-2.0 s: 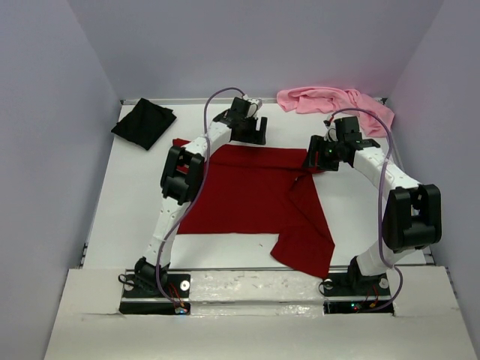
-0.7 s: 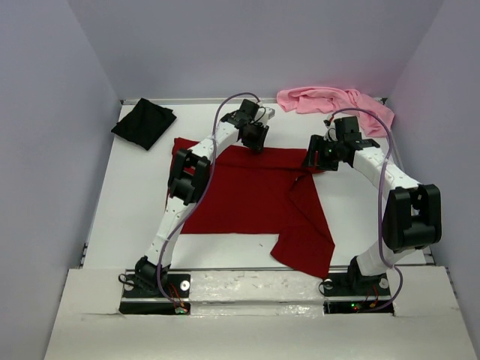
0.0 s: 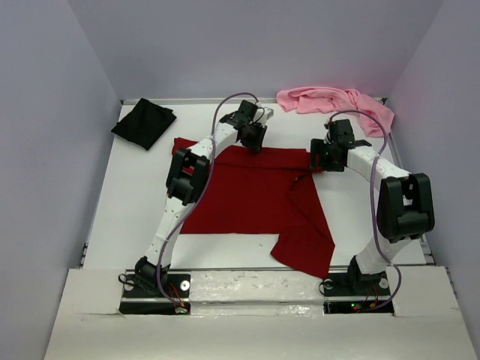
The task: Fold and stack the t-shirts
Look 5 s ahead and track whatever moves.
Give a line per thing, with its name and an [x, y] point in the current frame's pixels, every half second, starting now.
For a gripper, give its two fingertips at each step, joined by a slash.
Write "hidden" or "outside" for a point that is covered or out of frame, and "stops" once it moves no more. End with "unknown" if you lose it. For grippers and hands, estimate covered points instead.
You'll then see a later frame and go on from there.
robot's right gripper: [309, 168]/[326, 170] [306, 164]/[323, 159] [296, 159]/[310, 148] [295, 156]/[306, 145] [296, 159]/[307, 149] [296, 164]/[305, 155] [297, 156]/[297, 156] [274, 135]/[274, 135] [267, 166]/[267, 166] [271, 161]/[277, 162] [286, 199]/[296, 201]

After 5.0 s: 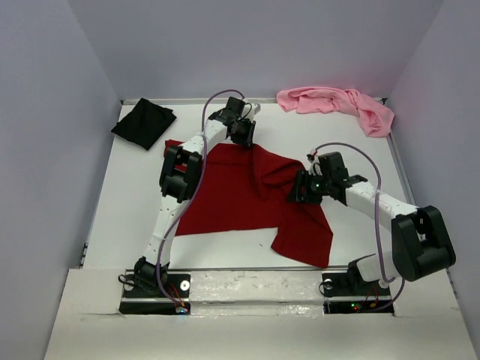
red t-shirt: [245, 195] [245, 195] [245, 195] [245, 195] [246, 194] [250, 188] [254, 186] [255, 185] stops
robot's right gripper: [286, 199]/[296, 201] [278, 182]/[288, 185] [290, 176]/[300, 180] [291, 174]/[293, 175] [300, 155]/[300, 155] [304, 139]/[304, 139] [313, 126]/[318, 131] [314, 126]/[315, 128] [319, 117]/[319, 117] [320, 113]/[331, 120] [325, 113]/[335, 119]

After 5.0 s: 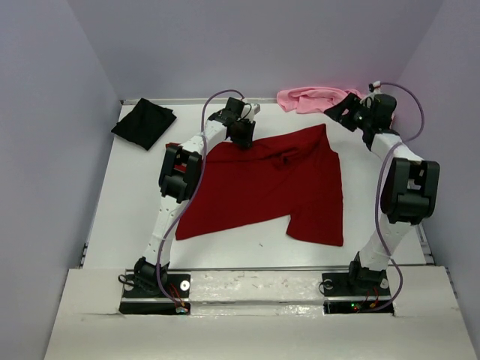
robot's right gripper: [325, 113]/[334, 119] [304, 163]/[310, 173] [282, 163]/[290, 172] [282, 152]/[289, 160] [289, 155]/[289, 155] [289, 149]/[289, 149] [291, 146]/[291, 146] [306, 168]/[306, 168] [311, 153]/[311, 153] [315, 164]/[315, 164] [318, 163]/[318, 163]

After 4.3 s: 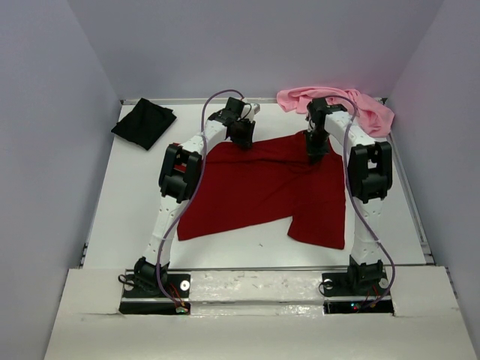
robot's right gripper: [314, 164]/[314, 164] [316, 165]/[316, 165] [310, 168]/[332, 166] [300, 170]/[317, 176] [304, 171]/[314, 178] [306, 172]/[310, 175] [306, 174]/[306, 174] [309, 161]/[309, 161] [309, 184]/[325, 188] [295, 184]/[305, 190] [302, 180]/[307, 186]

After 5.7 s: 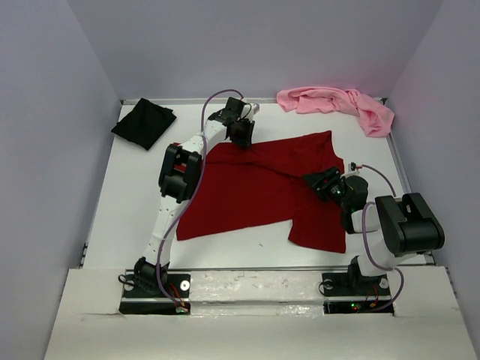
robot's right gripper: [304, 173]/[309, 181] [307, 178]/[312, 186] [302, 175]/[306, 180] [304, 176]/[304, 176] [301, 160]/[302, 161] [304, 181]/[307, 182] [313, 178]/[319, 180] [300, 175]/[307, 177] [298, 172]/[305, 175] [303, 175]/[309, 177] [304, 178]/[306, 179]

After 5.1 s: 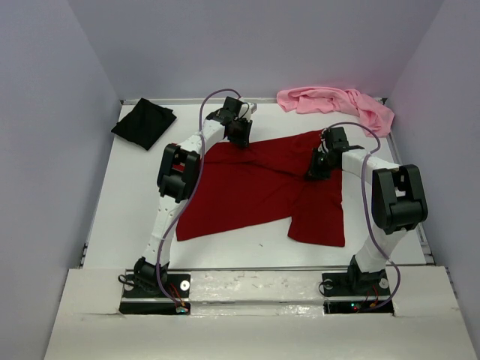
robot's left gripper: [245, 145]/[247, 146] [245, 145]/[247, 146] [245, 145]/[247, 146] [245, 145]/[247, 146] [244, 146]/[246, 146] [247, 146]/[259, 151] [266, 140]/[277, 145] [273, 139]/[284, 144] [272, 135]/[283, 140] [270, 143]/[278, 146] [269, 143]/[276, 146]
robot's right gripper: [305, 178]/[305, 178] [302, 181]/[302, 181] [315, 180]/[315, 180] [316, 171]/[327, 172] [311, 177]/[321, 181] [305, 187]/[312, 191] [303, 192]/[308, 196] [303, 190]/[307, 195] [299, 183]/[302, 187] [304, 169]/[309, 174] [304, 174]/[309, 179]

